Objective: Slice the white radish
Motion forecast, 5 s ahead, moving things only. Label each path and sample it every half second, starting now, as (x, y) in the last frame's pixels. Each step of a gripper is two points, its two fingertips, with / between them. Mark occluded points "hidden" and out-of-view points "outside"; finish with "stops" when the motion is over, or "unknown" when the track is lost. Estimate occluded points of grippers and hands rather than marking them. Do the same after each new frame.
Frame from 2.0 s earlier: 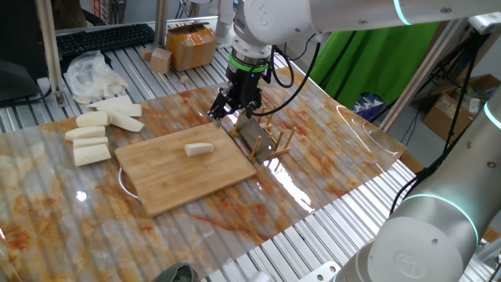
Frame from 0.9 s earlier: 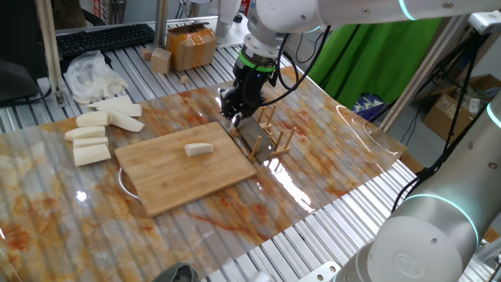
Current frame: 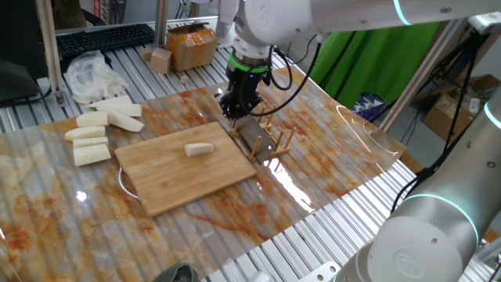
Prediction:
gripper: (232, 125)/(232, 125) (238, 124)/(239, 124) (239, 119)/(248, 117) (242, 117)/(254, 115) (244, 114)/(255, 111) (249, 116)/(259, 114) (250, 120)/(260, 117) (249, 123)/(259, 121) (248, 127)/(258, 125) (248, 129)/(257, 128) (247, 131)/(253, 131)

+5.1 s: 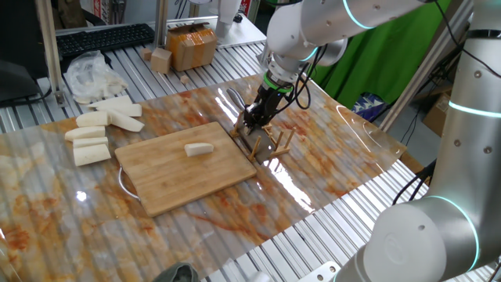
steel cleaver: (252, 132) (252, 132) (252, 132) (252, 132) (252, 131) (253, 131) (252, 129) (253, 123) (255, 115) (257, 107) (254, 103)
gripper: (247, 132)/(253, 131) (246, 133)/(253, 132) (244, 135)/(253, 134) (246, 135)/(250, 135) (246, 134)/(249, 134) (246, 134)/(247, 134) (246, 132)/(246, 132) (246, 126)/(246, 126) (247, 118)/(247, 118) (250, 110)/(251, 110) (250, 104)/(251, 104)

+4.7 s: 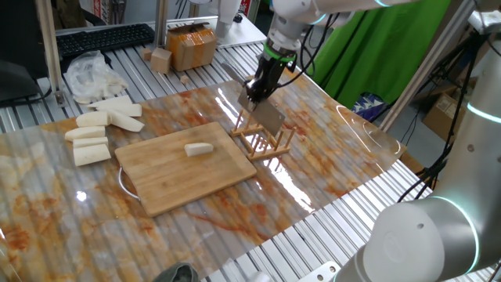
steel cleaver: (258, 105) (252, 102) (242, 110) (235, 122) (232, 130) (229, 139) stops
gripper: (252, 108)/(252, 108) (247, 104)/(247, 104) (235, 110)/(235, 110) (230, 123)/(230, 122) (226, 131)/(226, 131) (224, 138)/(225, 137) (224, 142)/(225, 142) stops

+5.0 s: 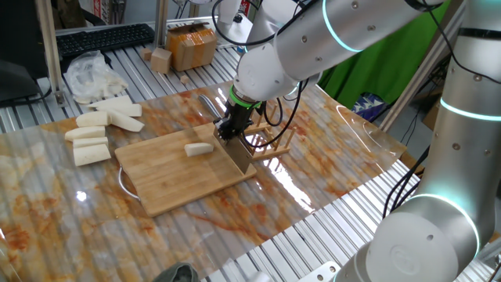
steel cleaver: (229, 141) (230, 141) (230, 142) (230, 142) (230, 142) (230, 142) (230, 142) (230, 142) (228, 139) (229, 134) (230, 126)
gripper: (225, 143)/(225, 143) (223, 143)/(227, 142) (225, 143)/(226, 143) (226, 143)/(226, 143) (223, 144)/(227, 143) (223, 144)/(228, 143) (223, 144)/(228, 143) (226, 144)/(226, 144) (224, 142)/(224, 142) (225, 137)/(225, 137) (226, 127)/(226, 127)

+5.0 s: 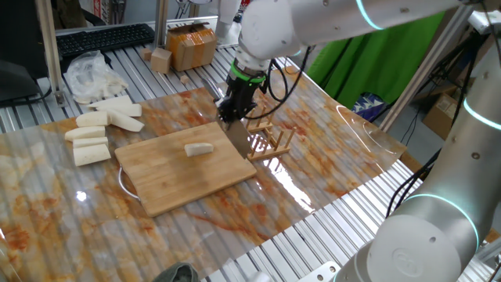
steel cleaver: (230, 126) (218, 129) (209, 137) (203, 143) (201, 145) (200, 145) stops
gripper: (226, 127)/(226, 127) (212, 130)/(213, 130) (202, 137)/(203, 137) (198, 143)/(198, 143) (196, 144)/(196, 144) (195, 145)/(195, 145) (195, 145)/(195, 145) stops

